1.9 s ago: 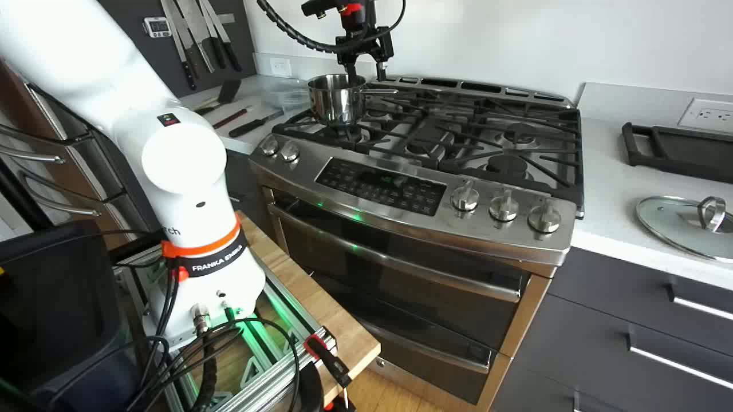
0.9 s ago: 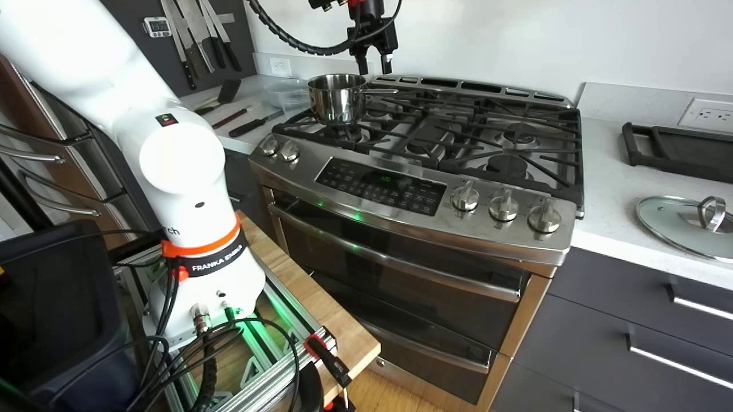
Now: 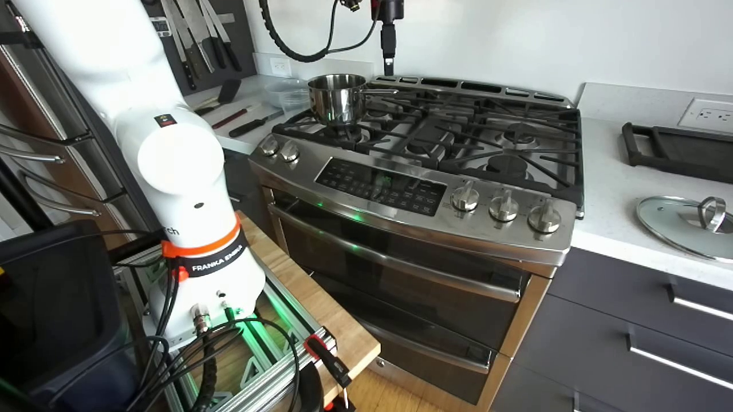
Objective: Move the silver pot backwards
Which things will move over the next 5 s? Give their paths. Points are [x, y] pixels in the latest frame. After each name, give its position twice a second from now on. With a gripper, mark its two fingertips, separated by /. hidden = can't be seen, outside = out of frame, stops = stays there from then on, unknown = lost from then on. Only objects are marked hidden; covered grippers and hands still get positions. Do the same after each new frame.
silver pot: [339, 100] [339, 100] [339, 100] [339, 100] [339, 100] [335, 101] [333, 102] [334, 101] [346, 96] [353, 92] [358, 90]
gripper: [390, 76]/[389, 72] [381, 76]/[381, 71] [365, 84]/[373, 78] [360, 92]/[372, 88] [362, 96]/[372, 93] [364, 99]/[371, 97] [365, 98]/[371, 97] [366, 98]/[371, 97] [378, 94]/[383, 91] [385, 91]/[390, 87] [391, 90]/[396, 86]

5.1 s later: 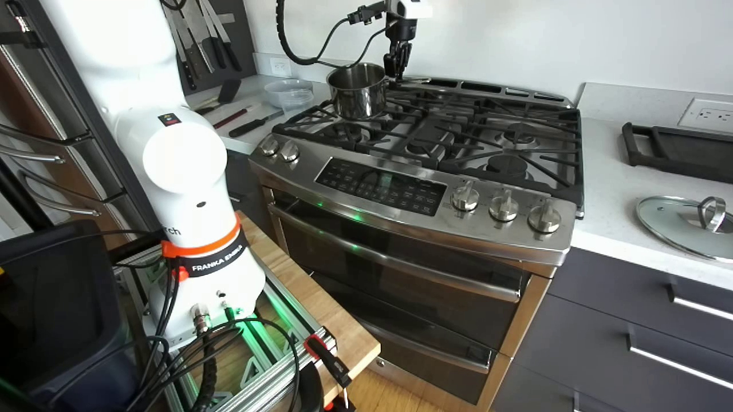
silver pot: [360, 90] [363, 90] [364, 90] [369, 89] [374, 85] [377, 82] stops
gripper: [393, 90]/[397, 86] [398, 88]/[401, 85] [398, 88]/[402, 84] [404, 85]/[407, 82] [407, 83]/[410, 79] [408, 80]/[411, 77] [410, 81]/[413, 78] [410, 79]/[413, 76] [410, 79]/[413, 76] [408, 76]/[416, 69] [417, 67]/[422, 58]

